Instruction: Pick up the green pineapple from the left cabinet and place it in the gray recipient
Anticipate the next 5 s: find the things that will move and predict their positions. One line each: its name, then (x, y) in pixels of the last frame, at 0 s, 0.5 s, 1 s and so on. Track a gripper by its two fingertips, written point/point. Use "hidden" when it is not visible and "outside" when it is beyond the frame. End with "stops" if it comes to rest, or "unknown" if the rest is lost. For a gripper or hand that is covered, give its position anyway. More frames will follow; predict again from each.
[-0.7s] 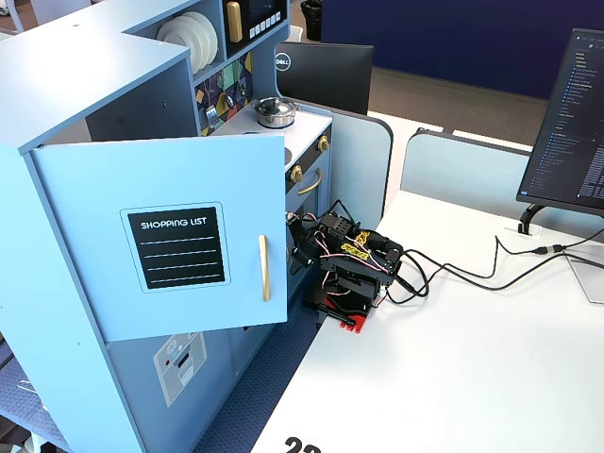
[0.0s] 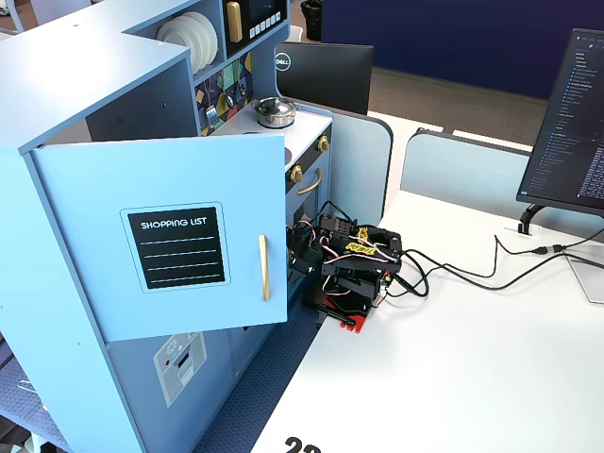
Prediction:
green toy pineapple: hidden hidden hidden hidden hidden hidden hidden hidden hidden (254, 131) (232, 130)
black robot gripper: (278, 282)/(277, 285) (257, 255)/(259, 266) (237, 238)/(243, 257) (223, 234)/(229, 254) (215, 236)/(220, 254) (206, 238)/(210, 253) (209, 233)/(212, 245) (229, 216)/(231, 229) (249, 190)/(248, 202) (256, 141)/(249, 151) (235, 131)/(226, 141)

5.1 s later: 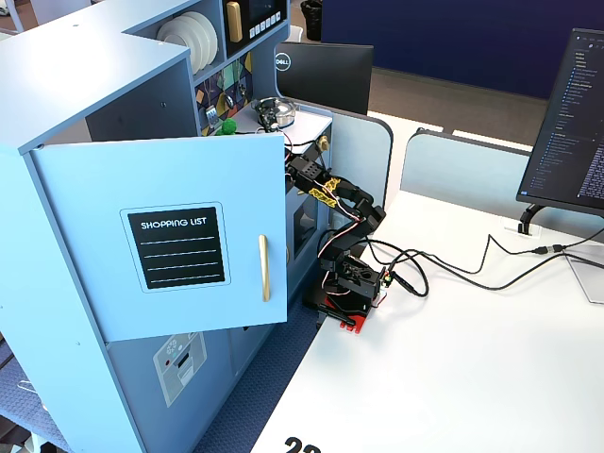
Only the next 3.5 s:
black robot gripper: (229, 131)/(220, 141) (228, 137)/(216, 151) (226, 143)/(211, 160) (272, 192)/(270, 200) (287, 261)/(285, 264) (289, 265)/(288, 268) (292, 269)/(290, 271) (293, 271)/(292, 273)

